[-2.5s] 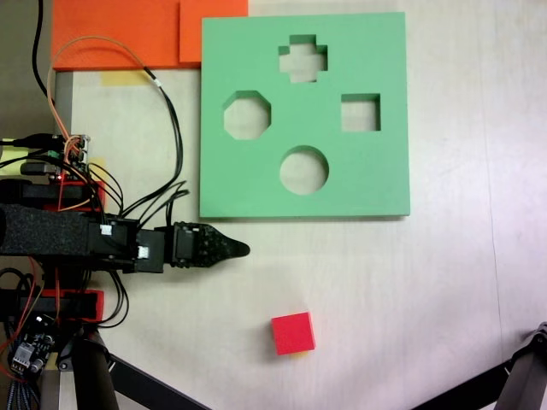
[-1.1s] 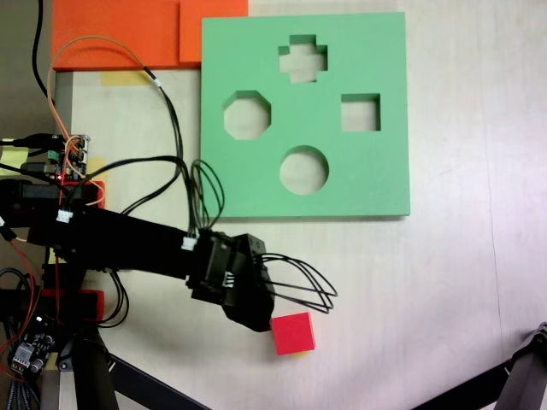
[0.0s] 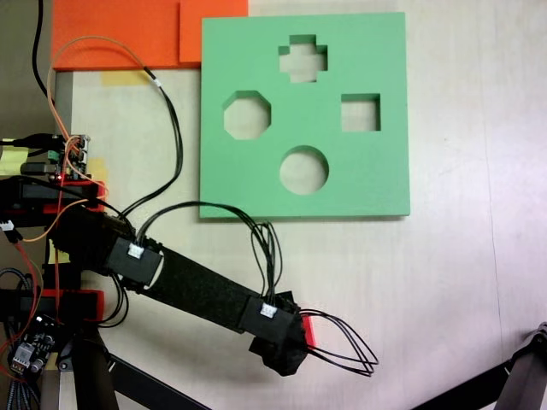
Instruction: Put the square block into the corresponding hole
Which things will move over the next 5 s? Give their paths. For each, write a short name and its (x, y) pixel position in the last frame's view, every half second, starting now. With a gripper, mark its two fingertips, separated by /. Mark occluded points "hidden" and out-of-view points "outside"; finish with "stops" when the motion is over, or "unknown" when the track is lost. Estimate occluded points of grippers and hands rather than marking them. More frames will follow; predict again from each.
red square block: (293, 333) (291, 326) (289, 319) (298, 288) (321, 220) (345, 151) (359, 109) (358, 105) stops
black robot gripper: (288, 366)/(292, 313) (288, 354)/(291, 306) (287, 343)/(290, 300) (295, 309)/(298, 269) (315, 240)/(318, 200) (334, 172)/(339, 132) (347, 129)/(351, 89) stops

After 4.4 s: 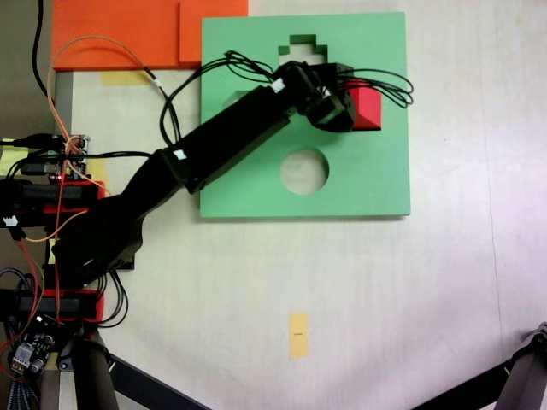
red square block: (361, 106) (361, 104) (362, 107) (336, 103) (321, 102) (323, 104) (340, 110) (359, 112) stops
black robot gripper: (351, 126)/(353, 87) (348, 126)/(351, 86) (350, 127)/(354, 88) (326, 124)/(329, 84) (315, 123)/(316, 82) (321, 125)/(322, 85) (340, 131)/(341, 91) (359, 133)/(358, 92) (360, 131)/(358, 88) (358, 167)/(351, 128) (354, 229)/(340, 198)

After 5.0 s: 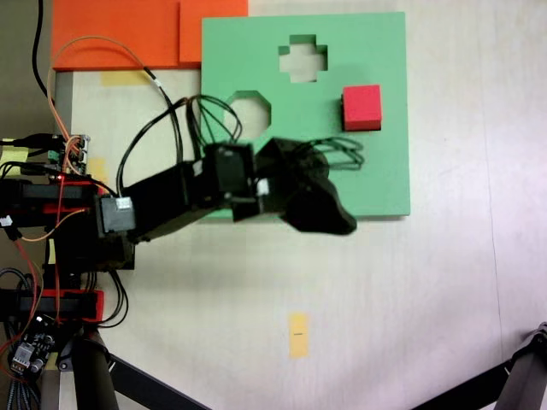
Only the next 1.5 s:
black robot gripper: (354, 229)/(340, 198) (312, 261)/(306, 240) (268, 264)/(266, 255) (249, 257)/(248, 253)

